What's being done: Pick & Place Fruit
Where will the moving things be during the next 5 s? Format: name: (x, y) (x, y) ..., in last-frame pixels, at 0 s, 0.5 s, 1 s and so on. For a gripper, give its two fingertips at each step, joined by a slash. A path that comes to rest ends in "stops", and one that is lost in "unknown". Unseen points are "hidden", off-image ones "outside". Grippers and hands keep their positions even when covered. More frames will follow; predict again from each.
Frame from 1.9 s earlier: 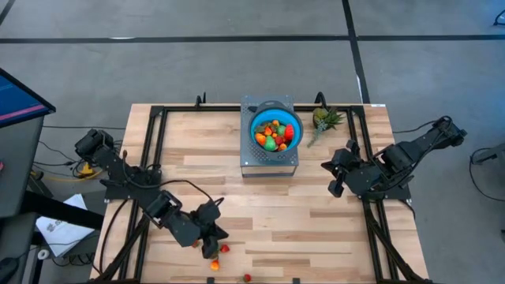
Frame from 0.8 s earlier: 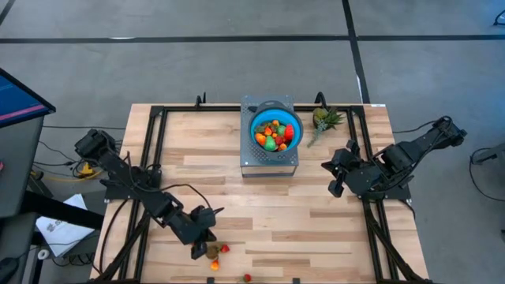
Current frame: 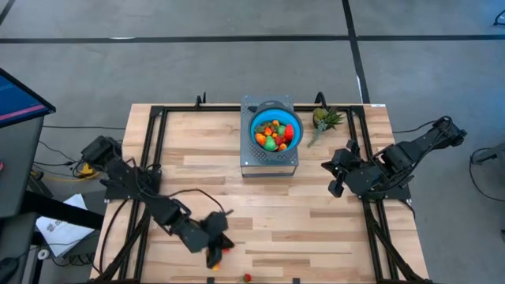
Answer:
robot's left gripper: (234, 246)/(234, 246) (225, 250)/(225, 250) (228, 243)/(228, 247) (228, 236)/(227, 254) (226, 235)/(225, 253) (225, 235)/(224, 253) (228, 237)/(227, 255) (230, 238)/(229, 257) (230, 239)/(228, 257) (225, 238)/(224, 256) (228, 237)/(224, 254)

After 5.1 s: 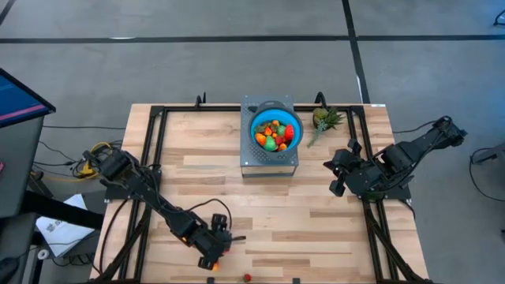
red strawberry: (225, 248) hidden hidden hidden hidden (242, 215) (249, 164) (260, 139) (265, 122) (266, 124) (268, 130)
robot's left gripper: (228, 237)/(223, 255) (228, 239)/(224, 255) (227, 242)/(224, 253) (227, 244)/(225, 252) (230, 240)/(228, 247) (245, 212)/(243, 220) (253, 156)/(254, 164) (260, 122)/(263, 128) (265, 118)/(269, 124) (262, 111)/(270, 121) (256, 118)/(261, 128)
robot's right gripper: (324, 164)/(324, 164) (324, 164)/(324, 164) (324, 164)/(324, 164) (324, 164)/(324, 164) (324, 164)/(324, 164) (324, 164)/(324, 164) (324, 164)/(324, 164) (323, 157)/(323, 157) (322, 150)/(322, 150) (322, 142)/(322, 142) (321, 141)/(321, 141)

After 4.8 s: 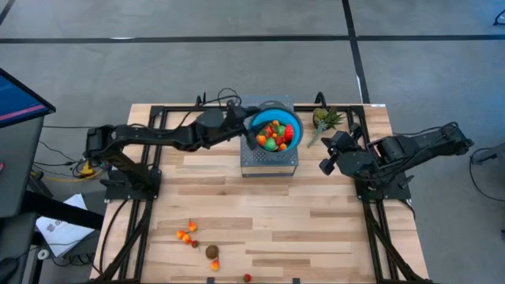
robot's left gripper: (261, 111)/(269, 122) (246, 140)/(248, 147) (236, 191)/(236, 196) (229, 226)/(228, 230) (252, 251)/(251, 253) (226, 247)/(226, 247) (216, 245)/(216, 245) (218, 240)/(218, 240) (220, 235)/(218, 240) (219, 233)/(208, 248) (218, 251)/(206, 265)
robot's right gripper: (321, 139)/(321, 139) (321, 143)/(321, 143) (320, 147)/(320, 147) (319, 153)/(319, 153) (319, 157)/(319, 157) stops

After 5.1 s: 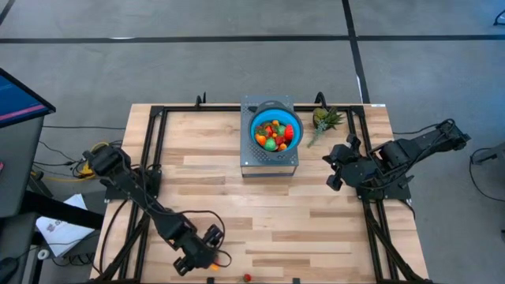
kiwi half: hidden hidden hidden hidden (212, 252) (212, 252) (212, 252) (213, 251) (215, 248) (227, 229) (239, 194)
robot's left gripper: (216, 252)/(203, 265) (215, 249)/(203, 262) (216, 250)/(204, 263) (218, 249)/(206, 262) (219, 248)/(209, 259) (219, 248)/(210, 259) (219, 249)/(210, 259) (219, 249)/(210, 259) (222, 245)/(214, 256) (234, 226)/(228, 239) (247, 191)/(246, 205)

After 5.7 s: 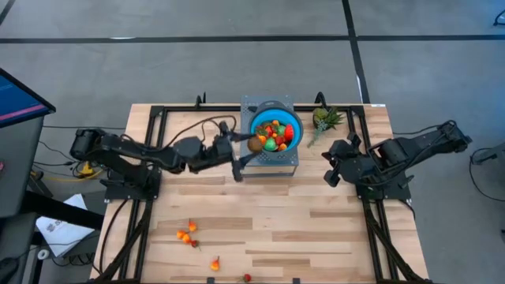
kiwi half: (255, 144) (276, 125) (280, 124) (280, 126) stops
robot's left gripper: (257, 135)/(261, 149) (277, 117)/(283, 130) (281, 112)/(288, 125) (279, 108)/(287, 123) (262, 140)/(266, 151) (230, 203)/(228, 213) (215, 223)/(216, 228) stops

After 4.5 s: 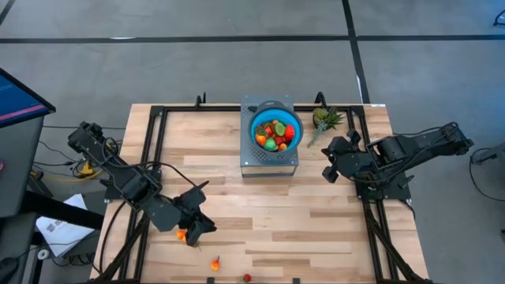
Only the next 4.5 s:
robot's left gripper: (214, 225)/(216, 229) (215, 225)/(216, 229) (220, 237)/(221, 238) (211, 244)/(211, 244) (199, 236)/(199, 236) (191, 230)/(201, 235) (186, 225)/(199, 230) (187, 225)/(199, 229) stops

